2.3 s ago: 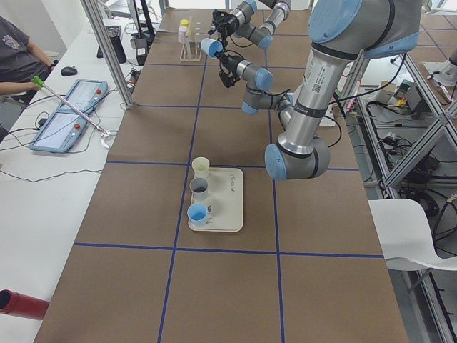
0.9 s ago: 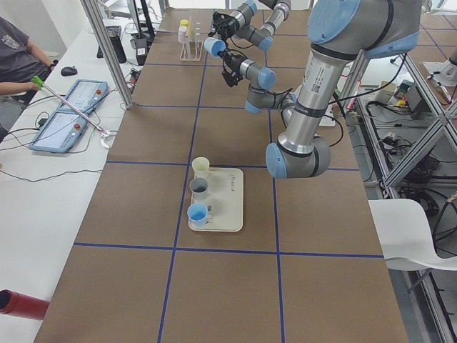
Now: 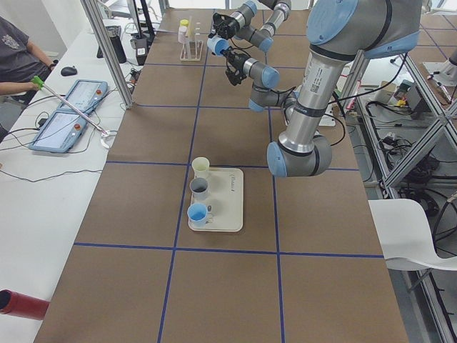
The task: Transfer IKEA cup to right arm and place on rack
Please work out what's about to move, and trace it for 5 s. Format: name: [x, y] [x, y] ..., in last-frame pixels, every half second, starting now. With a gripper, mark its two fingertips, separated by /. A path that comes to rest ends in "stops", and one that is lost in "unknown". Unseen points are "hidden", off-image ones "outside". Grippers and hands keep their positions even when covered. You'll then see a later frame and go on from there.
light blue cup: [217, 46] [217, 46] [217, 46] [208, 39] [198, 33] [187, 29] [176, 25] [168, 21] [164, 18] [168, 17] [171, 18]
robot's left gripper: [222, 52]/[221, 52] [222, 50]/[222, 50] [225, 57]/[220, 44] [225, 59]/[220, 44] [224, 61]/[220, 44] [220, 59]/[219, 39] [208, 60]/[209, 39] [193, 80]/[193, 60] [184, 108]/[185, 89] [184, 131]/[186, 112] [184, 137]/[186, 118]
robot's right gripper: [209, 38]/[212, 54] [209, 42]/[211, 54] [208, 42]/[211, 53] [199, 32]/[202, 44] [189, 29]/[191, 38] [179, 27]/[180, 32] [168, 21]/[171, 23] [158, 16]/[162, 16] [155, 15]/[159, 12] [160, 18]/[163, 12] [165, 20]/[168, 13]

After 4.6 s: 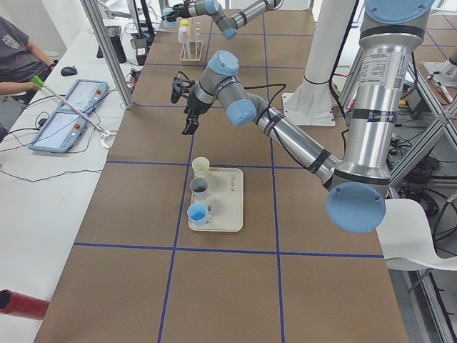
light blue cup: [169, 16] [171, 19] [173, 21] [175, 24] [177, 27] [177, 29] [178, 30] [180, 35] [182, 40] stops
robot's right gripper: [161, 18]/[165, 12] [165, 20]/[168, 13] [166, 23]/[170, 16] [168, 27]/[171, 20] [170, 29]/[173, 22] [170, 30]/[173, 23] [170, 31]/[173, 24] [171, 33]/[174, 25] [171, 34]/[175, 25] [171, 35]/[175, 25] [169, 29]/[172, 20]

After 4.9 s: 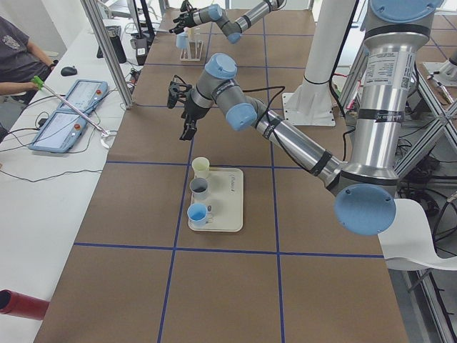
robot's left gripper: [182, 139]/[183, 119] [180, 143]/[182, 123] [185, 169]/[188, 149] [193, 204]/[196, 184] [194, 221]/[197, 200] [187, 228]/[190, 207] [186, 232]/[189, 211] [185, 233]/[188, 212] [188, 232]/[191, 211] [195, 232]/[197, 211] [197, 231]/[199, 216]
robot's right gripper: [169, 31]/[173, 22] [169, 19]/[172, 12] [175, 5]/[179, 4] [182, 6]/[186, 9] [187, 8]/[190, 13] [188, 8]/[191, 14] stops

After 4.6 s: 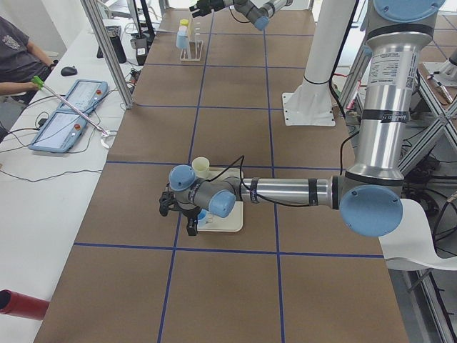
blue cup: [198, 214] [194, 213] [189, 211] [184, 206] [168, 179] [152, 151] [152, 124] [167, 97] [181, 69] [188, 59] [190, 56]
robot's left gripper: [195, 232]/[198, 212] [197, 228]/[198, 217] [197, 214]/[197, 213] [183, 214]/[183, 213] [154, 200]/[154, 199] [143, 162]/[143, 161] [155, 127]/[154, 127] [170, 93]/[169, 93] [189, 71]/[189, 70] [194, 67]/[194, 67] [195, 65]/[194, 65]
robot's right gripper: [189, 10]/[192, 16] [190, 11]/[192, 17] [190, 11]/[192, 17] [191, 13]/[194, 18] [194, 13]/[196, 19] [202, 9]/[203, 17] [208, 7]/[209, 17] [215, 7]/[216, 20] [222, 15]/[223, 29] [229, 31]/[230, 46] [231, 38]/[232, 53]

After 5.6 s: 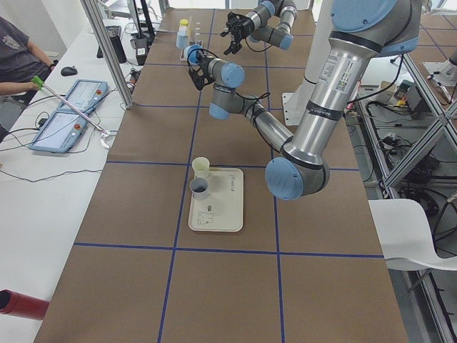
blue cup: [193, 54] [200, 50] [203, 48] [205, 47] [207, 48] [209, 48] [212, 49] [214, 49] [216, 49] stops
robot's left gripper: [198, 62]/[197, 62] [204, 58]/[204, 57] [208, 57]/[207, 57] [210, 55]/[210, 54] [211, 55]/[211, 55] [214, 56]/[214, 55] [217, 56]/[216, 55] [218, 55]/[218, 55] stops
robot's right gripper: [222, 37]/[225, 54] [214, 35]/[217, 52] [212, 34]/[215, 51] [212, 36]/[215, 53] stops

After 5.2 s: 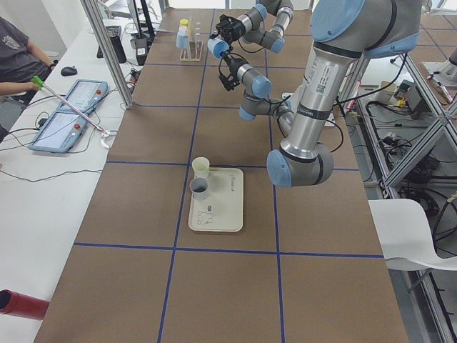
blue cup: [218, 48] [219, 48] [219, 48] [213, 44] [200, 37] [187, 29] [184, 21] [190, 11] [199, 7] [207, 5] [207, 6]
robot's left gripper: [222, 54]/[221, 54] [223, 54]/[223, 54] [226, 59]/[222, 49] [228, 65]/[222, 50] [226, 66]/[222, 50] [218, 73]/[217, 54] [214, 74]/[213, 54] [212, 80]/[211, 60] [213, 85]/[211, 65] [207, 95]/[206, 75] [197, 116]/[196, 97]
robot's right gripper: [211, 39]/[214, 56] [210, 40]/[214, 56] [210, 44]/[213, 56] [206, 39]/[208, 51] [191, 28]/[193, 39] [177, 23]/[180, 30] [171, 17]/[175, 18] [179, 10]/[183, 5] [194, 4]/outside [200, 4]/outside [200, 4]/outside

